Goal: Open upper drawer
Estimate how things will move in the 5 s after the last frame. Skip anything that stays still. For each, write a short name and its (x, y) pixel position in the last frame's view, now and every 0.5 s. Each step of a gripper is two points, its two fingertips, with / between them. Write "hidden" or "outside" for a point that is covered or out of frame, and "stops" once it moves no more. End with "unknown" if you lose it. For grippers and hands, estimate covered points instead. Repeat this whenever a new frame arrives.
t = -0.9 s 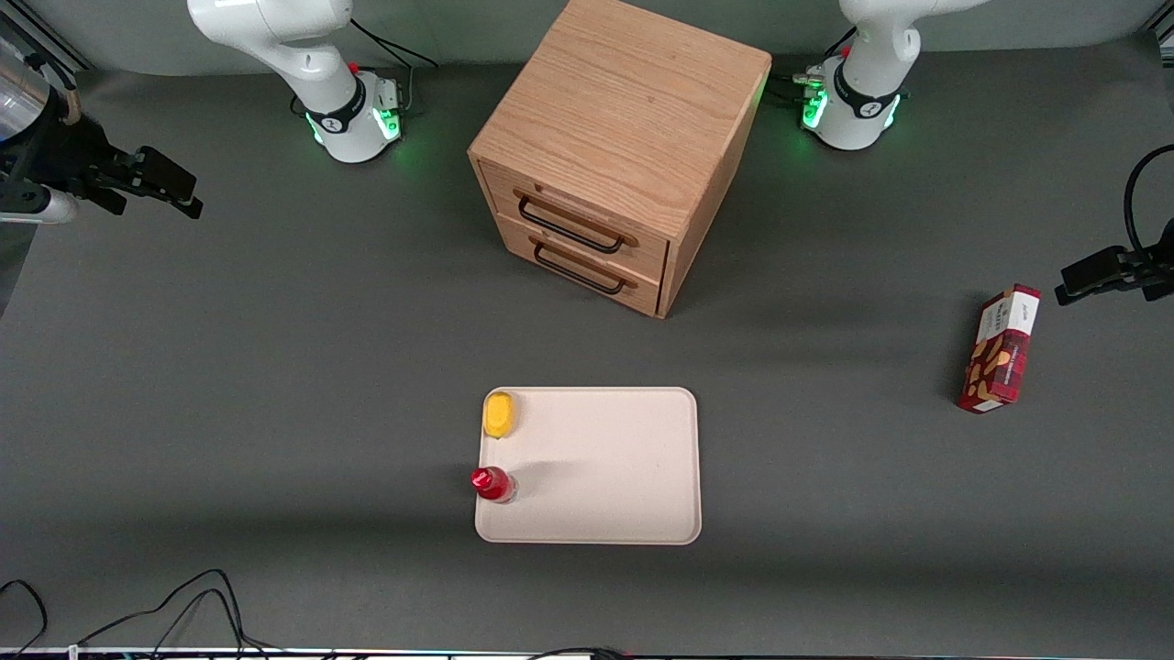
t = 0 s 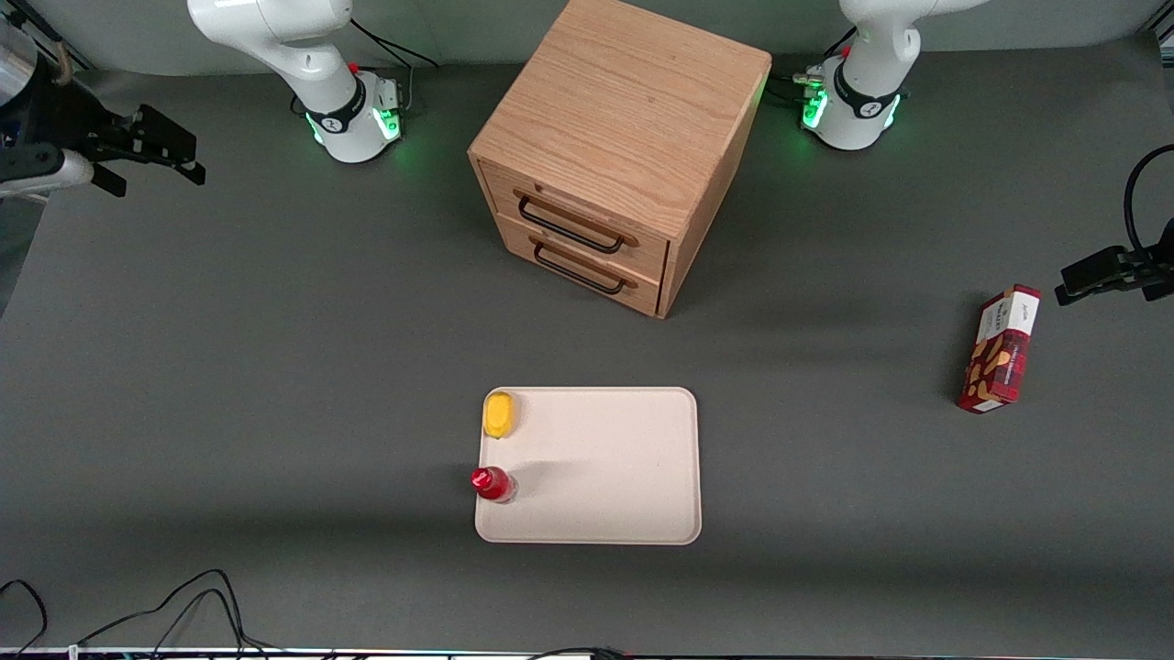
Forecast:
wooden upper drawer with black handle: (611, 163) (611, 163) (611, 163) (611, 163) (611, 163) (611, 163) (611, 163) (611, 163) (607, 169) (589, 201) (570, 233)
gripper: (129, 191)/(202, 179) (245, 205)/(300, 156) (380, 255)/(411, 191) (487, 301)/(511, 243) (536, 296)/(558, 242) (551, 286)/(574, 235) (554, 282)/(577, 231) (557, 275)/(581, 225) (549, 286)/(573, 236) (532, 329)/(559, 280) (503, 370)/(533, 324)

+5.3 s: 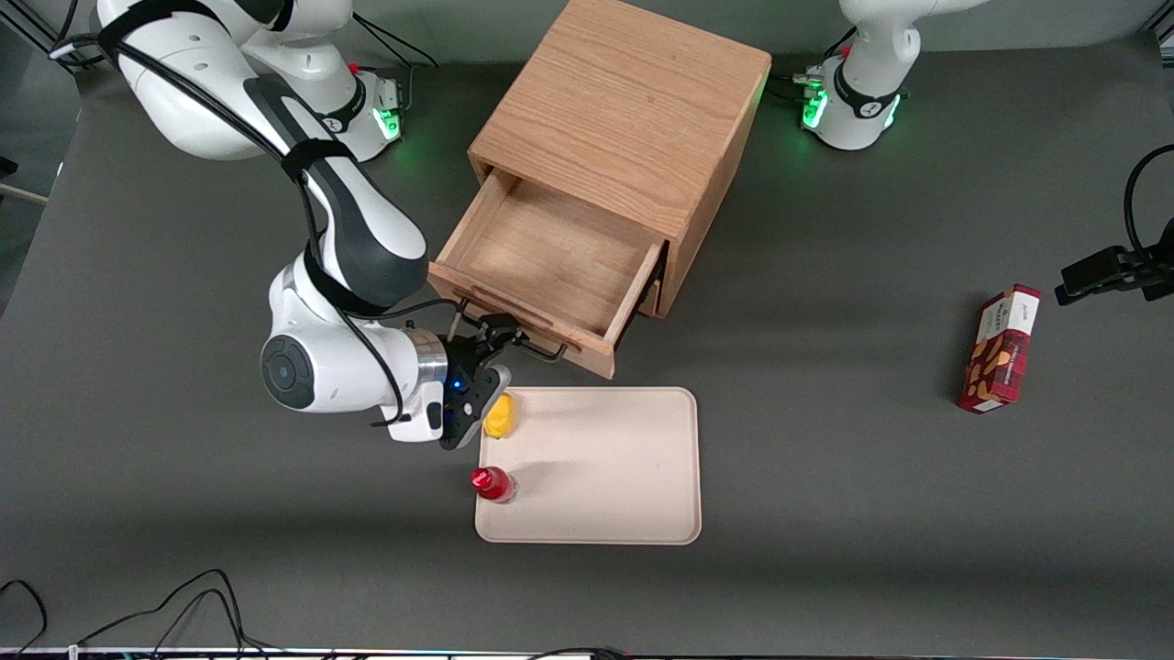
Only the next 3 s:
wooden upper drawer with black handle: (560, 251) (547, 271) (537, 288) stops
gripper: (494, 385)/(525, 340) (471, 409)/(503, 364) (456, 420)/(488, 375) (424, 413)/(462, 358) (264, 284)/(328, 225) (95, 85)/(182, 62) (138, 166)/(204, 163)

